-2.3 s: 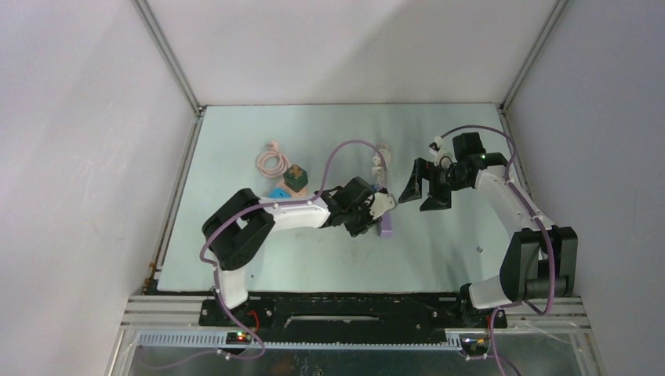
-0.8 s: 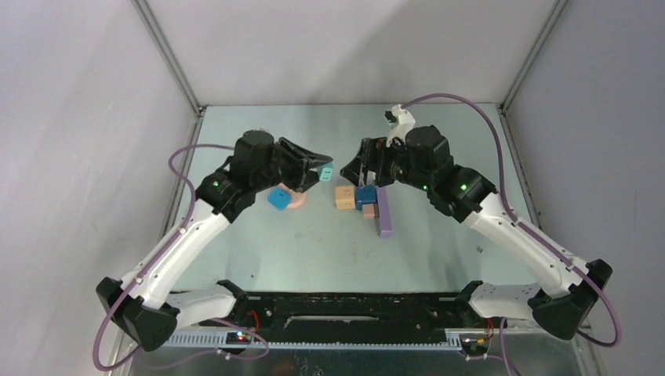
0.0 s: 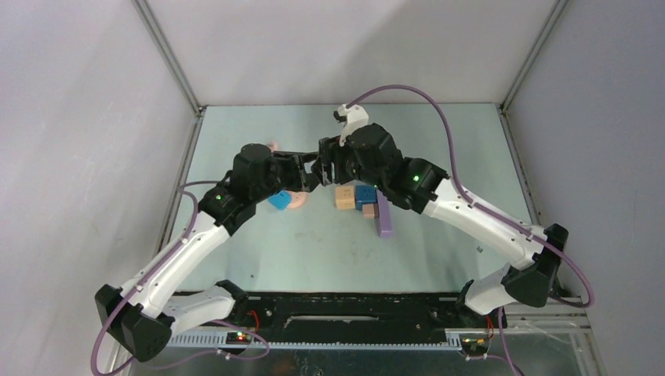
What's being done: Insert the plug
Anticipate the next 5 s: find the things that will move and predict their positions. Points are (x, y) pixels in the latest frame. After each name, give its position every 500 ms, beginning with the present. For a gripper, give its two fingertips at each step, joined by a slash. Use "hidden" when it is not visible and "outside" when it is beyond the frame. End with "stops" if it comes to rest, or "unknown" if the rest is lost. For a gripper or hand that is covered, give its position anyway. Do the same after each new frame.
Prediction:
teal plug: hidden (319, 163) hidden hidden hidden (317, 167) (315, 182) (302, 194) (308, 205) (322, 208) (325, 207)
bright blue square adapter: (279, 198) (279, 198) (279, 198) (279, 198) (279, 198) (279, 198) (279, 198) (279, 198) (291, 204) (307, 212) (311, 216)
robot's left gripper: (328, 167)/(326, 154) (326, 164)/(323, 150) (326, 162)/(322, 149) (325, 166)/(322, 153) (324, 167)/(320, 154) (308, 170)/(307, 145) (253, 186)/(260, 181) (261, 192)/(270, 185) (283, 202)/(290, 196) stops
robot's right gripper: (312, 167)/(332, 160) (318, 162)/(325, 159) (314, 164)/(331, 158) (313, 164)/(325, 159) (317, 162)/(325, 159) (320, 164)/(326, 162) (317, 178)/(322, 178) (298, 191)/(302, 191) (309, 205)/(312, 206) (324, 205)/(327, 206) (331, 195)/(335, 197)

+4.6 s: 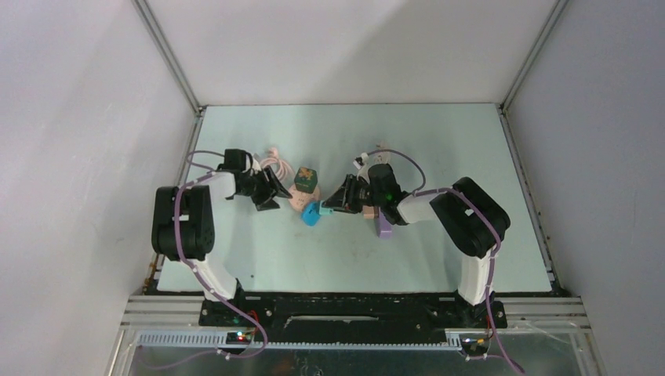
teal plug: (325, 209) (325, 206) (326, 204) (328, 203) (338, 198) (363, 187) (381, 178) (381, 173) (380, 169) (375, 165) (370, 162)
robot's left gripper: (280, 205)/(291, 197) (284, 208)/(296, 201) (290, 229)/(302, 222) (288, 230)/(301, 223) (282, 232)/(296, 223) (288, 201)/(304, 196) (349, 170)/(362, 170) (372, 160)/(377, 163) (373, 173)/(376, 176) (381, 172)/(381, 173) (366, 165)/(370, 168)
robot's right gripper: (324, 204)/(328, 206) (333, 194)/(337, 195) (323, 204)/(327, 205) (324, 215)/(328, 215) (327, 190)/(332, 190) (359, 174)/(364, 173) (381, 174)/(386, 173) (380, 169)/(383, 168) (380, 166)/(383, 165) (379, 166)/(382, 164) (383, 153)/(399, 159)

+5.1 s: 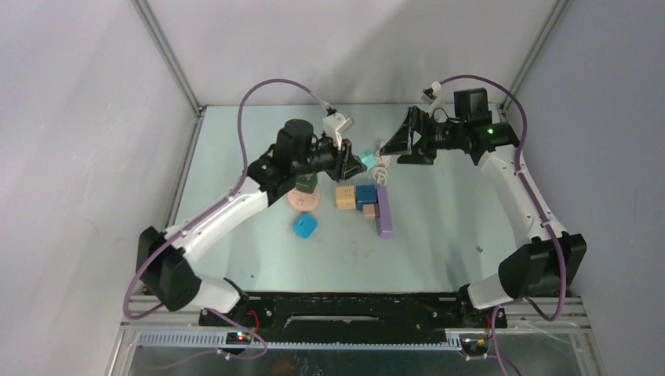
teal plug: (368, 160) (362, 159) (355, 159) (363, 168) (371, 177) (373, 179) (370, 183) (370, 185) stops
robot's left gripper: (361, 162)/(366, 166) (351, 156)/(356, 162) (349, 159)/(354, 165) (328, 154)/(354, 174) (296, 169)/(326, 177) (284, 181)/(314, 186) (281, 186)/(310, 191) stops
robot's right gripper: (380, 152)/(396, 160) (356, 155)/(368, 165) (353, 154)/(358, 159) (359, 163)/(367, 167) (369, 174)/(381, 173) (368, 176)/(380, 174) (367, 181)/(379, 178) (364, 182)/(377, 181) stops

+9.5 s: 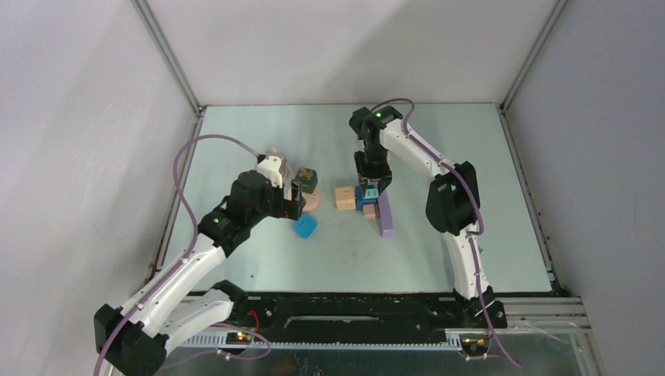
teal plug: (370, 192) (371, 188) (372, 184) (371, 180) (370, 176) (370, 193) (371, 219) (370, 228) (369, 228) hidden (371, 218)
purple power strip: (384, 211) (385, 207) (385, 204) (386, 199) stops
dark blue cube socket: (366, 196) (366, 193) (367, 190) (367, 185) (367, 183) (367, 182) (367, 182) (367, 182) (367, 182) hidden (367, 182)
tan cube adapter: (345, 197) (345, 194) (346, 192) (346, 188) stops
small pink charger: (368, 211) (369, 207) (371, 204) (371, 199) (371, 195) (371, 194) (371, 194) hidden hidden hidden (371, 194)
robot's left gripper: (276, 193)/(303, 200) (276, 194)/(303, 200) (277, 195)/(304, 201) (277, 196)/(305, 202) (278, 196)/(305, 202) (278, 196)/(305, 203) (291, 201)/(316, 208) (357, 219)/(382, 226) (364, 228)/(377, 232) (358, 223)/(367, 228) (370, 215)/(373, 226)
robot's right gripper: (367, 195)/(379, 194) (367, 191)/(379, 190) (368, 188)/(380, 186) (368, 181)/(380, 179) (367, 177)/(379, 175) (363, 170)/(379, 167) (370, 189)/(395, 187) (411, 189)/(441, 195) (423, 180)/(451, 190) (410, 188)/(435, 197) (378, 210)/(393, 209)

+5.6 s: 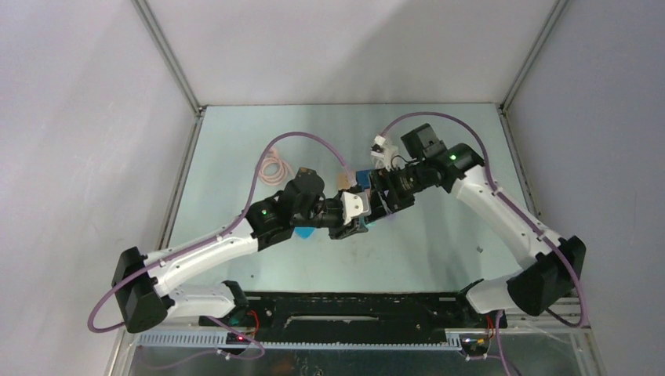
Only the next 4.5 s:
teal plug: (367, 217) (367, 217) (400, 203) (409, 197) (411, 193) (412, 191) (408, 188) (404, 186) (403, 193) (402, 192)
purple power strip: (386, 194) (386, 194) (386, 194) (388, 193) (391, 193) (400, 193) (407, 193) (413, 193) stops
dark blue cube socket: (367, 182) (367, 182) (367, 182) (368, 184) (369, 186) (379, 193) (386, 196) (393, 199) stops
tan cube adapter: (347, 184) (347, 184) (347, 184) (349, 189) (351, 196) (364, 208) (375, 213) (386, 218) stops
small pink charger: hidden hidden (371, 194) (374, 196) (378, 198) (392, 203) (401, 204) (410, 205) stops
bundled white cord: (380, 149) (380, 149) (380, 149) (379, 149) (378, 150) (375, 155) (375, 159) stops
robot's left gripper: (366, 215)/(368, 228) (361, 207)/(365, 224) (331, 166)/(353, 177) (338, 158)/(352, 157) (347, 180)/(360, 178) (367, 205)/(380, 201) (376, 213)/(391, 209) (318, 186)/(341, 189) (281, 189)/(308, 195) (278, 192)/(305, 201)
robot's right gripper: (366, 220)/(380, 214) (361, 218)/(365, 217) (401, 202)/(406, 202) (410, 199)/(416, 199) (411, 192)/(417, 193) (412, 191)/(418, 191) (410, 187)/(416, 188) (402, 183)/(408, 185) (400, 196)/(406, 199) (400, 192)/(406, 194)

